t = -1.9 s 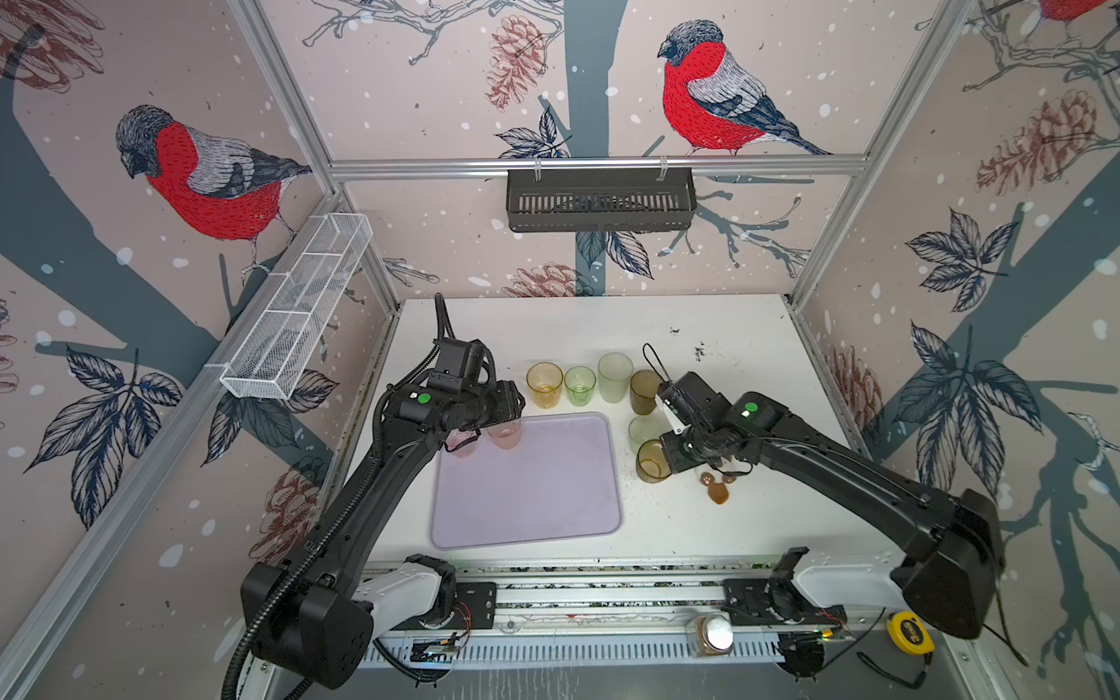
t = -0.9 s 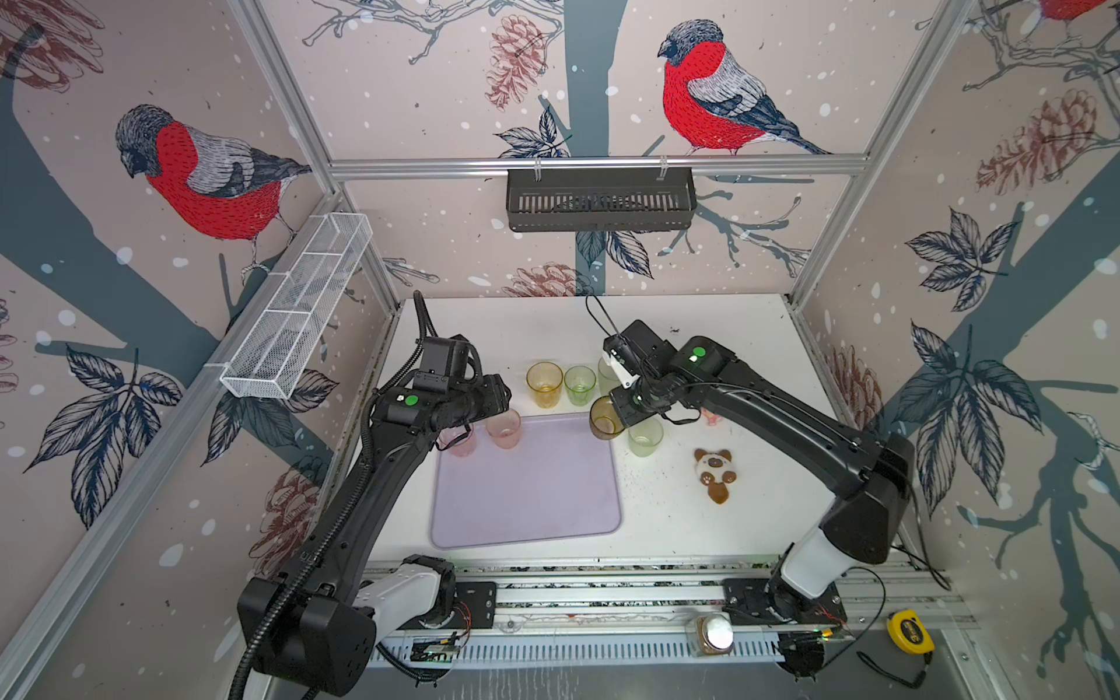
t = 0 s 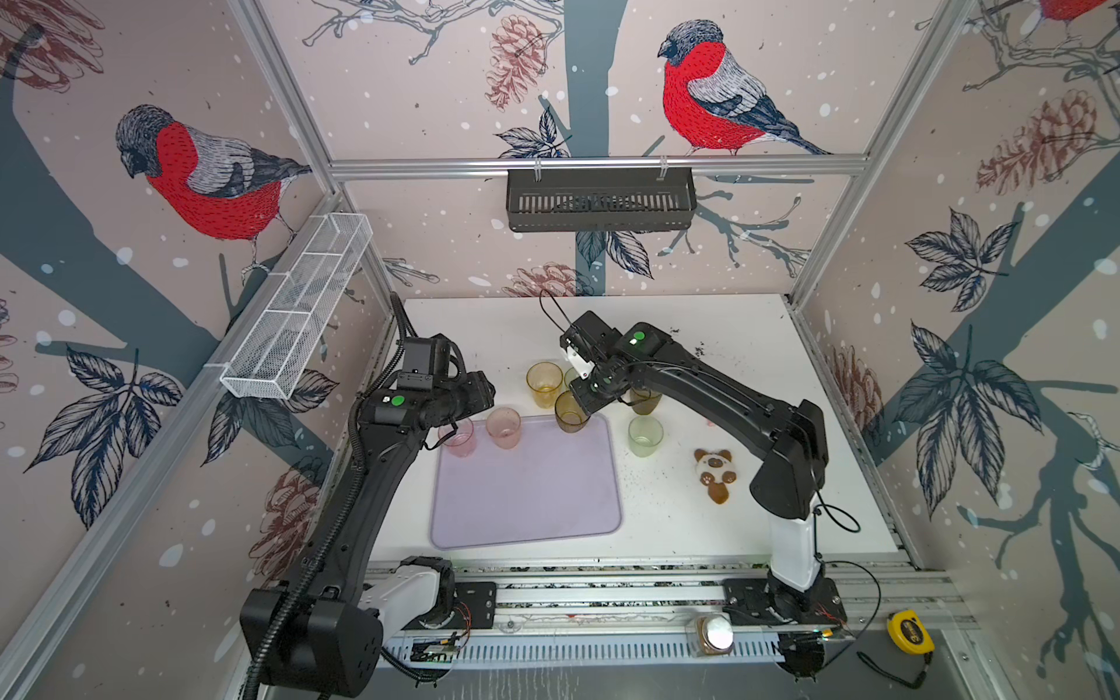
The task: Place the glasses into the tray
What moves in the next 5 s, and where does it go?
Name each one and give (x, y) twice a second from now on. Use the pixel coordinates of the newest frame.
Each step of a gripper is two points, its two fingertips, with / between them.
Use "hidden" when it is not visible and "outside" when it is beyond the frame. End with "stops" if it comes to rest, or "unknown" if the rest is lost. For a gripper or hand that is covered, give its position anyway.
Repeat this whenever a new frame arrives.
short brown glass: (572, 411) (558, 416) (550, 421) stops
robot's left gripper: (468, 400)/(494, 390) (463, 405)/(488, 394) (459, 406)/(485, 395) (458, 407)/(484, 396) (456, 408)/(482, 397) (456, 408)/(481, 397) (454, 409)/(480, 397) (455, 408)/(480, 397) (456, 408)/(481, 397) (461, 389)/(487, 378) (486, 371)/(511, 363)
robot's right gripper: (584, 399)/(585, 399) (568, 404)/(569, 403) (561, 408)/(562, 407) (556, 409)/(557, 409) (558, 411)/(559, 410) (559, 410)/(560, 409) (557, 408)/(557, 408) (555, 408)/(559, 406) (548, 402)/(559, 395) (548, 379)/(567, 369) (562, 369)/(585, 359)

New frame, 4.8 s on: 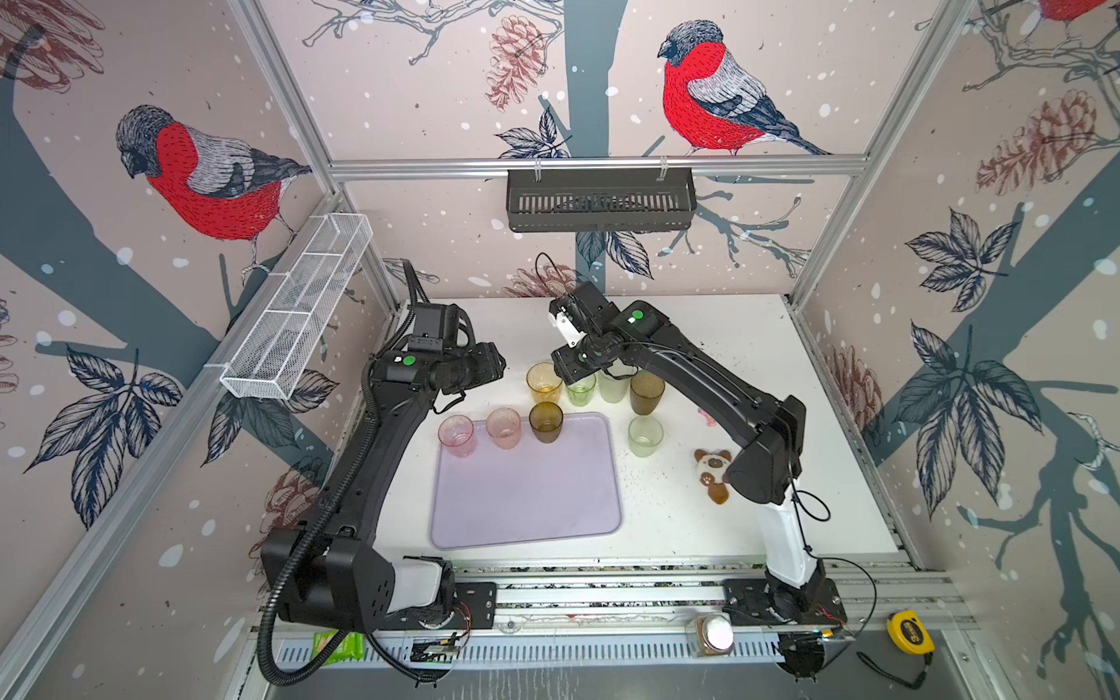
yellow glass: (544, 385) (544, 385) (544, 385) (544, 385) (544, 385) (544, 385) (544, 384) (543, 383) (540, 378) (533, 369) (522, 368)
robot's left gripper: (479, 372)/(505, 363) (494, 370)/(520, 363) (505, 375)/(531, 369) (516, 375)/(539, 371) (521, 379)/(541, 376) (524, 381)/(537, 379) (526, 381)/(532, 380) (527, 381)/(530, 381) (524, 378)/(526, 378) (516, 367)/(518, 367) (501, 362)/(503, 361)
robot's right gripper: (556, 371)/(578, 360) (576, 367)/(604, 356) (593, 366)/(626, 354) (597, 367)/(635, 353) stops

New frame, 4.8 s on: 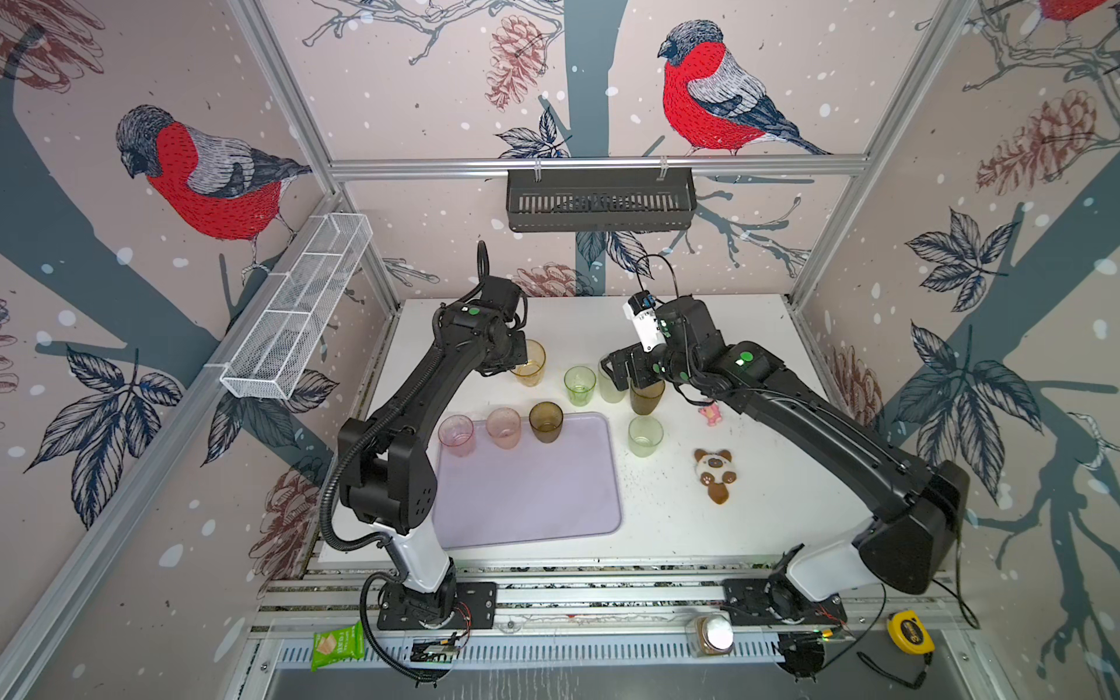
yellow glass: (527, 362) (515, 377) (503, 391) (492, 408) (485, 436) (480, 458) (473, 471) (468, 475) (464, 478) (459, 481) (457, 485)
robot's left gripper: (508, 361)/(510, 361) (490, 370)/(492, 370) (472, 391)/(474, 391) (467, 409)/(469, 409) (462, 439)/(464, 439) (459, 462)/(461, 461) (452, 482)/(454, 481) (447, 482)/(449, 480) (445, 489)/(447, 488) (439, 494)/(441, 492) (438, 499)/(440, 497)

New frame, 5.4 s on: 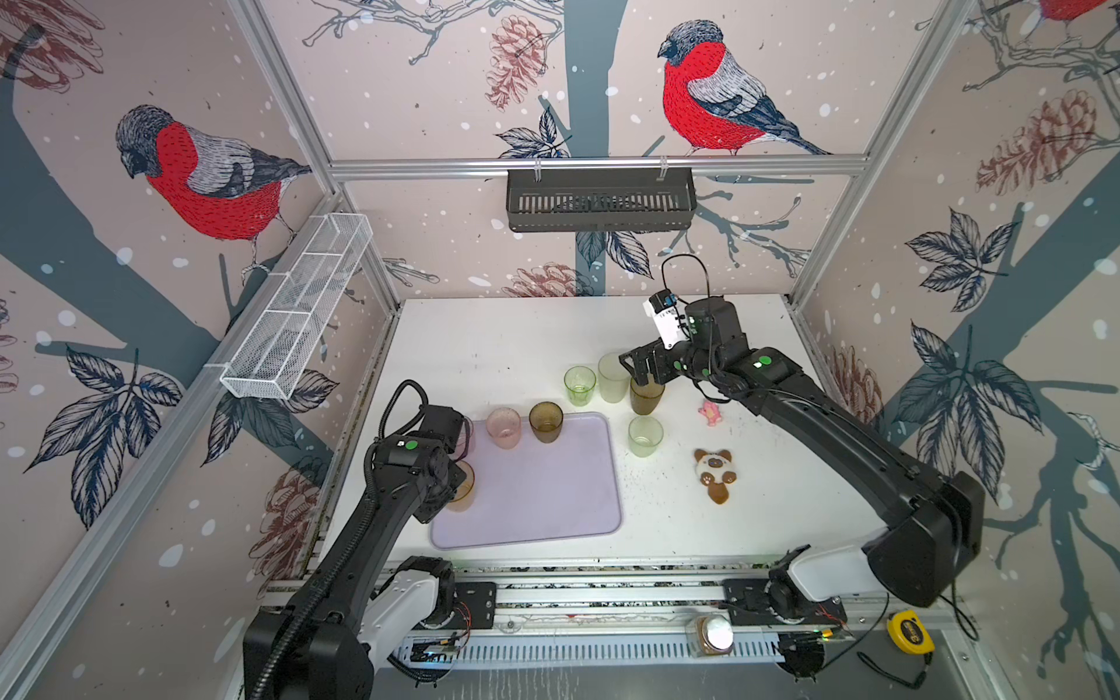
robot's left gripper: (436, 499)/(438, 498) (437, 500)/(438, 498) (435, 501)/(439, 497) (422, 505)/(444, 482) (412, 466)/(452, 434) (476, 402)/(516, 388) (532, 373)/(561, 367) (554, 369)/(575, 366) (558, 375)/(573, 374) stops
robot's right gripper: (621, 357)/(657, 342) (629, 356)/(665, 342) (631, 353)/(668, 338) (633, 350)/(670, 335) (631, 335)/(669, 322) (634, 328)/(675, 318) (640, 342)/(680, 333) stops

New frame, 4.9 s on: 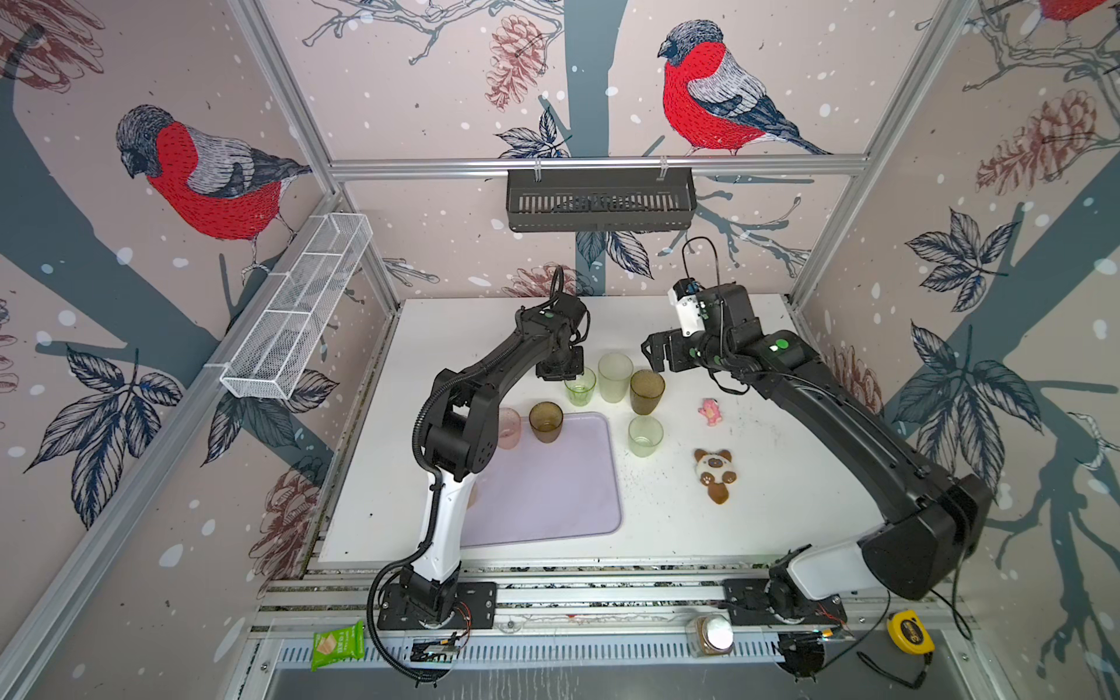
bright green glass: (579, 385) (579, 385) (580, 383) (581, 381) (583, 369) (574, 353) (559, 360) (545, 367) (533, 388) (523, 418) (521, 436)
robot's left gripper: (563, 378)/(571, 377) (564, 377)/(570, 377) (565, 378)/(569, 378) (566, 377)/(568, 377) (569, 365)/(570, 365) (559, 350)/(561, 349) (542, 339)/(544, 339) (525, 356)/(526, 356) (511, 389)/(512, 388) (504, 419)/(505, 418) (503, 443)/(504, 442)

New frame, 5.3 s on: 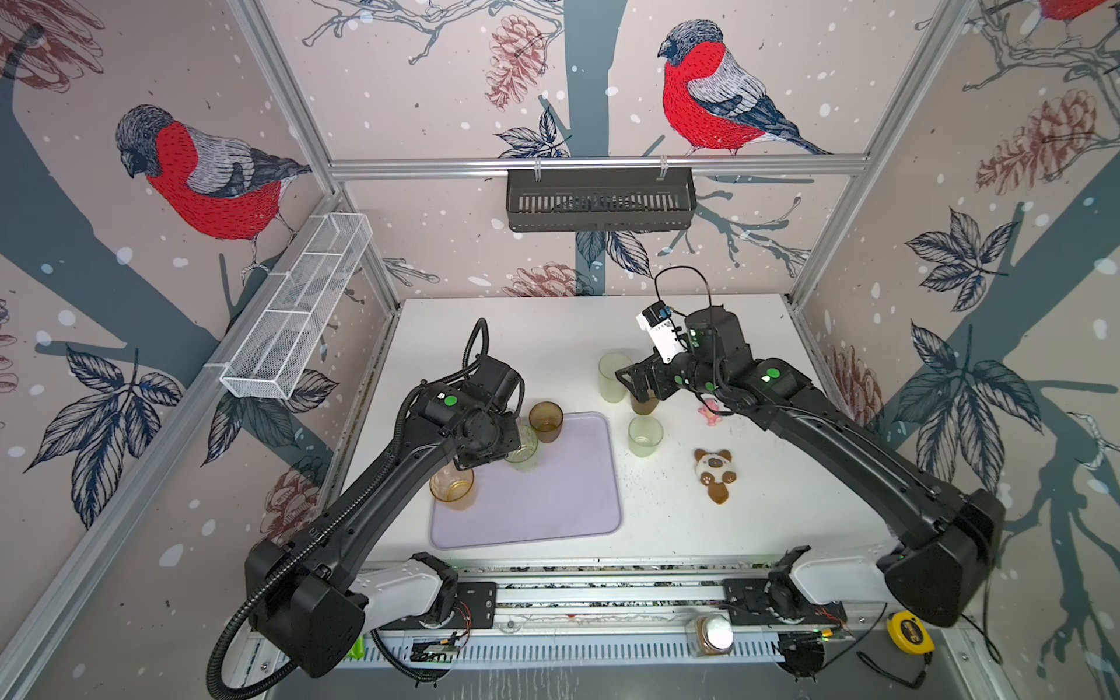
bright green glass: (520, 446) (516, 453) (511, 467) (508, 474) stops
robot's left gripper: (501, 449)/(503, 449) (498, 457)/(499, 456) (494, 472)/(496, 472) (490, 477)/(492, 477) (488, 482)/(489, 481) stops

